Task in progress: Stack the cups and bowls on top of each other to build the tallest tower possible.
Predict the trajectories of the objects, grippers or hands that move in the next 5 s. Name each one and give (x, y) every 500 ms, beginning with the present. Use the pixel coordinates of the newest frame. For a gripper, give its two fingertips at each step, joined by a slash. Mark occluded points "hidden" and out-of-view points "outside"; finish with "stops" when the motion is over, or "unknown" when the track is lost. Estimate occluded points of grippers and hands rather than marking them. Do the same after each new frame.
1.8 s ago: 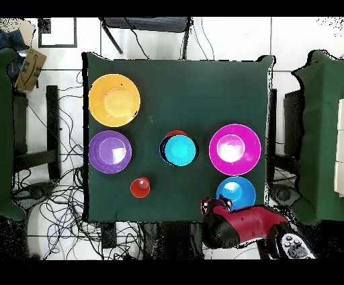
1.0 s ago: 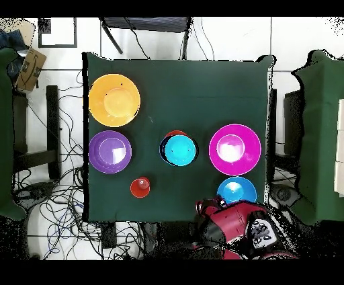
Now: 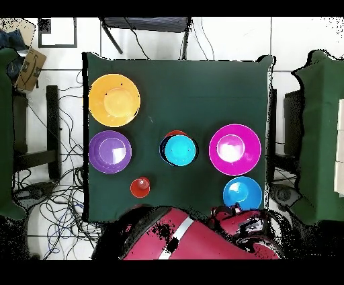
blue bowl: (242, 195) (243, 195) (244, 194) (244, 194) (247, 193) (244, 193) (247, 200) (243, 195) (226, 182) (209, 160) (189, 139)
gripper: (225, 204)/(235, 203) (225, 204)/(235, 204) (226, 203)/(236, 202) (224, 199)/(234, 198) (227, 197)/(227, 197) (226, 193)/(226, 193) (231, 197)/(231, 197) (226, 188)/(226, 188) (205, 176)/(205, 176) (187, 158)/(187, 158) (163, 141)/(163, 141)

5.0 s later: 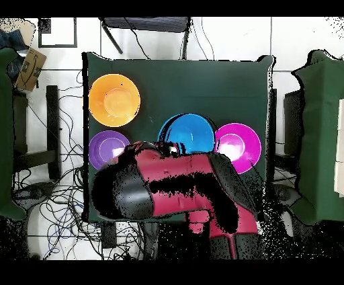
blue bowl: (189, 139) (175, 144) (179, 151) (189, 158) (193, 164) (193, 168) (194, 170) (192, 170) (188, 165) (186, 156) (184, 154)
gripper: (162, 141)/(162, 141) (151, 145)/(151, 145) (158, 154)/(158, 154) (167, 161)/(167, 161) (170, 166)/(170, 166) (172, 170)/(172, 170) (172, 171)/(172, 171) (170, 170)/(170, 170) (168, 164)/(168, 164) (162, 156)/(162, 156) (161, 154)/(161, 154)

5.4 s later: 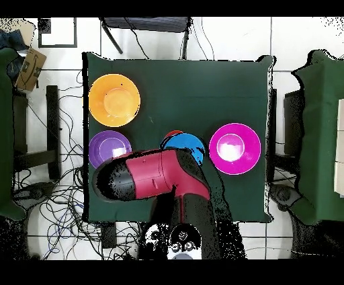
blue bowl: (184, 154) (187, 153) (189, 150) (189, 147) (187, 147) (188, 148) (190, 149) (187, 149) (185, 149) (185, 149) (187, 152)
gripper: (161, 154)/(161, 154) (163, 153)/(163, 153) (167, 149)/(167, 149) (166, 146)/(166, 146) (164, 145)/(164, 145) (165, 146)/(165, 146) (167, 147)/(167, 147) (164, 146)/(164, 146) (162, 145)/(162, 145) stops

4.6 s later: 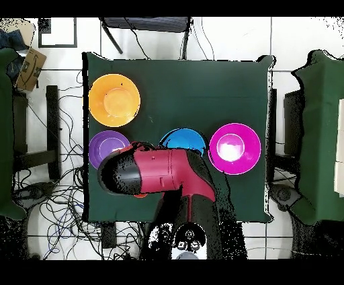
blue bowl: (185, 149) (188, 153) (205, 153) (233, 149) (245, 147) stops
large magenta bowl: (235, 148) (235, 148) (235, 148) (241, 148) stops
small turquoise bowl: hidden hidden (196, 151) (222, 152) (233, 153) stops
dark blue cup: hidden hidden (178, 148) (186, 147) (189, 147) stops
orange cup: hidden hidden (182, 151) (190, 150) (193, 150) stops
gripper: (162, 145)/(162, 145) (159, 144)/(165, 146) (156, 144)/(168, 146) (155, 143)/(167, 146) (154, 143)/(166, 146) (154, 143)/(166, 146) (155, 141)/(168, 143) (163, 126)/(176, 129) stops

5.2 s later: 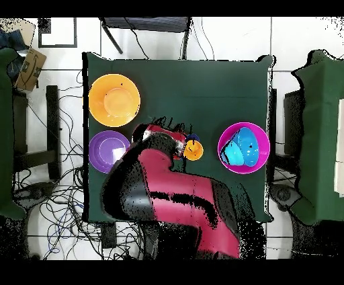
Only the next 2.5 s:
gripper: (168, 113)/(182, 120) (118, 130)/(142, 136) (17, 154)/(47, 150) (11, 144)/(43, 138) (1, 139)/(31, 131) outside/(26, 134)

